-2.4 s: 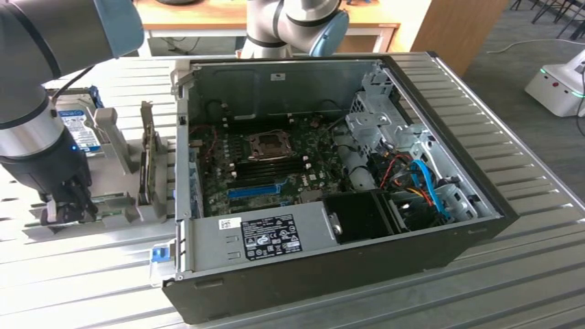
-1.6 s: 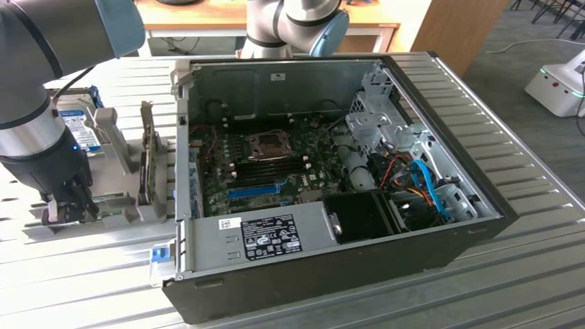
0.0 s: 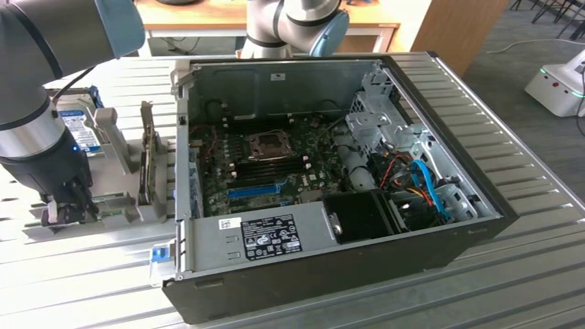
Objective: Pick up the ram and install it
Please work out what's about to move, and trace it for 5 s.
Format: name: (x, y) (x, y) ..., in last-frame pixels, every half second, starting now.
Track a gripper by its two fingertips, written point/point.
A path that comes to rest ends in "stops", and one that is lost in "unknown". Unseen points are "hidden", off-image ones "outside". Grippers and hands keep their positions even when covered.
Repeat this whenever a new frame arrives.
green RAM stick: (74, 220) (74, 220) (74, 220) (74, 220) (74, 219) (73, 218) (70, 215) (68, 212) (65, 208) (60, 204) (54, 199)
black robot gripper: (90, 221)/(90, 215) (90, 220)/(90, 215) (90, 220)/(90, 215) (89, 219)/(90, 216) (89, 219)/(90, 215) (89, 218)/(90, 215) (86, 215)/(87, 211) (83, 211)/(84, 207) (80, 207)/(81, 204) (76, 203)/(77, 199) (71, 198)/(72, 194)

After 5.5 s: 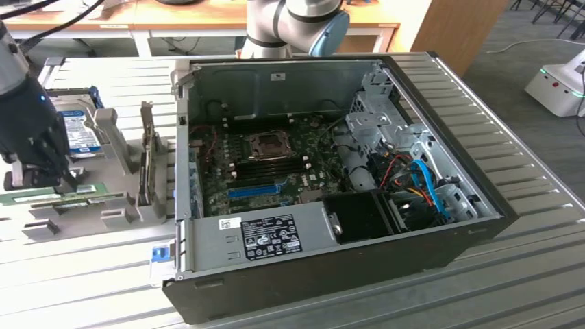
green RAM stick: (49, 194) (44, 187) (39, 180) (34, 173) (29, 166) (23, 159) (18, 153) (15, 147) (12, 142) (8, 136) (6, 131)
black robot gripper: (66, 192)/(67, 188) (61, 185)/(62, 181) (55, 178)/(56, 175) (50, 171)/(51, 168) (44, 164)/(46, 160) (39, 157)/(40, 153) (33, 150)/(35, 146) (29, 144)/(30, 141) (24, 139)/(26, 135) (20, 133)/(22, 130) (17, 129)/(19, 125)

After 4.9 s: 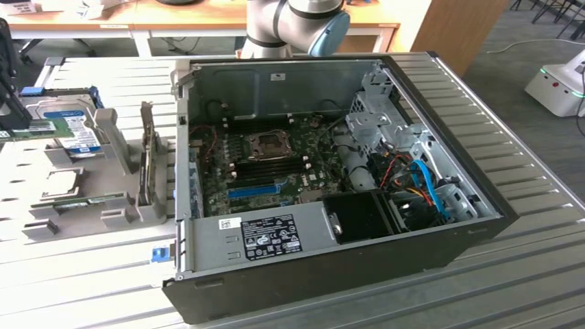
green RAM stick: (5, 132) (9, 131) (13, 130) (23, 129) (34, 129) (44, 128) (54, 127) (65, 127) (76, 126) (88, 125) (97, 125)
black robot gripper: (16, 129)/(18, 125) (21, 128)/(23, 125) (27, 128)/(28, 124) (39, 127)/(40, 123) (51, 126)/(52, 123) (63, 125)/(64, 122) (75, 125)/(76, 121) (86, 124)/(87, 120) (98, 123)/(99, 119) (109, 122)/(110, 119) (118, 122)/(119, 118)

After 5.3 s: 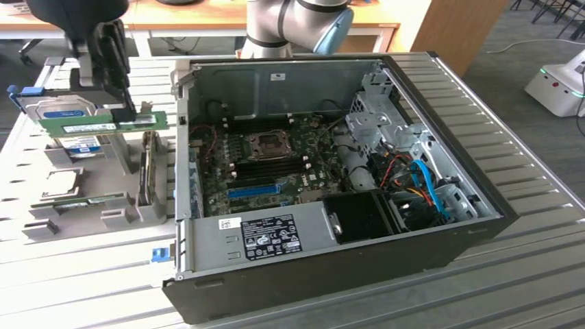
green RAM stick: (103, 124) (113, 124) (123, 123) (133, 122) (142, 122) (153, 121) (163, 120) (175, 119) (187, 119) (196, 118) (206, 117)
black robot gripper: (124, 122)/(125, 118) (134, 121)/(135, 117) (144, 120)/(145, 116) (154, 119)/(155, 115) (163, 118)/(164, 115) (173, 118)/(174, 114) (183, 117)/(184, 113) (194, 116)/(195, 112) (206, 115)/(207, 111) (216, 114)/(216, 111) (226, 114)/(226, 110)

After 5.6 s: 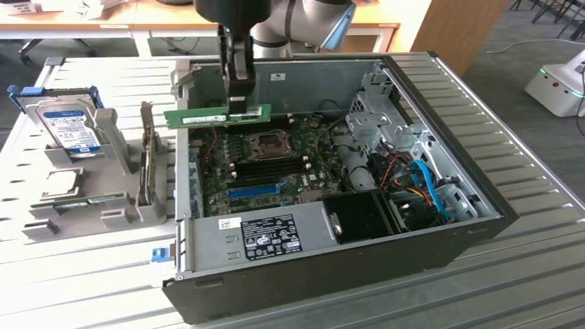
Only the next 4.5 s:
green RAM stick: (218, 116) (227, 116) (237, 115) (246, 114) (254, 114) (263, 113) (268, 113) (268, 113) (267, 110) (266, 108)
black robot gripper: (238, 113)/(238, 110) (247, 113)/(247, 109) (257, 112)/(257, 109) (266, 112)/(266, 108) (275, 111)/(275, 107) (284, 110)/(284, 107) (288, 110)/(288, 106) (288, 110)/(288, 106) (287, 107)/(287, 103) (287, 104)/(287, 101)

